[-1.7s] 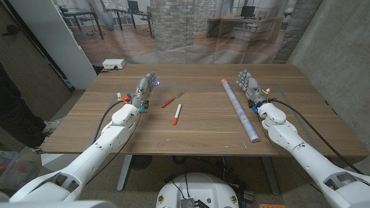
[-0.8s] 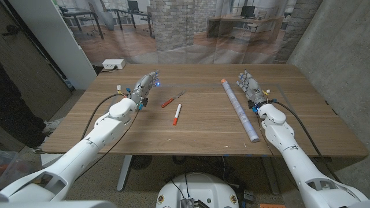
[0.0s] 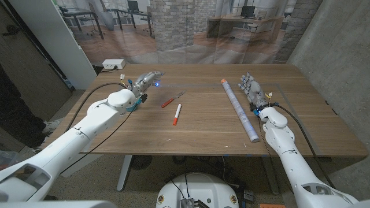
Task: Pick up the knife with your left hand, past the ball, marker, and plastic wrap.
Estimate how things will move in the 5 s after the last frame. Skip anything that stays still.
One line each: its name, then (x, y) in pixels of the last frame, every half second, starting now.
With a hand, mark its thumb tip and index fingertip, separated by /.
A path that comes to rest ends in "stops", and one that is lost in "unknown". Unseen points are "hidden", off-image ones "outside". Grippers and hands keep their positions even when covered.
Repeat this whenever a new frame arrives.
left robot hand: (161, 72)/(165, 73) (163, 74)/(167, 76) (164, 76)/(168, 78) (165, 77)/(169, 80) (166, 79)/(169, 83) (169, 81)/(168, 85) (171, 85)/(165, 87) (171, 86)/(164, 90) (172, 88)/(163, 91) (171, 89)/(162, 91) (169, 92)/(161, 93)
right robot hand: (247, 73)/(243, 76) (250, 74)/(244, 77) (251, 75)/(245, 78) (252, 76)/(246, 79) (252, 77)/(246, 80) (251, 77)/(245, 80) (251, 77)/(245, 80) (252, 76)/(245, 80) (254, 75)/(247, 79) (258, 73)/(249, 76) (261, 69)/(251, 71)

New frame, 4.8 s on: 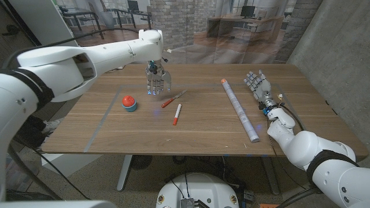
left robot hand: (169, 91)/(161, 92) (169, 93)/(161, 95) (169, 96)/(160, 97) (169, 98)/(161, 99) (170, 100)/(162, 100) (170, 102)/(162, 102) (170, 103)/(161, 102) (171, 104)/(163, 103) (173, 106)/(164, 103) stops
right robot hand: (260, 70)/(250, 72) (263, 67)/(253, 68) (267, 63)/(256, 64) (269, 61)/(257, 62) (270, 62)/(259, 62) (273, 62)/(260, 62) (275, 61)/(262, 61) (276, 61)/(263, 61) (278, 61)/(264, 61) (280, 62)/(267, 62) (280, 63)/(267, 63)

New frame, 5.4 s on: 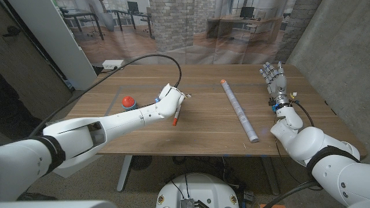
knife with red handle: (176, 101) (179, 103) (179, 103) (178, 101) (177, 100) (177, 95) (176, 91) (176, 87) (176, 83) (176, 78) (177, 75)
left robot hand: (169, 107)/(165, 103) (169, 108)/(166, 103) (168, 107)/(166, 103) (168, 107)/(166, 101) (168, 105)/(166, 100) (168, 101)/(166, 96) (168, 97)/(166, 92) (167, 93)/(166, 88) (167, 88)/(166, 83) (167, 85)/(166, 79) (166, 81)/(166, 76)
right robot hand: (279, 62)/(267, 62) (278, 61)/(266, 62) (275, 60)/(264, 62) (273, 59)/(263, 61) (271, 58)/(261, 60) (270, 57)/(260, 60) (269, 56)/(259, 59) (269, 56)/(258, 58) (268, 54)/(258, 55) stops

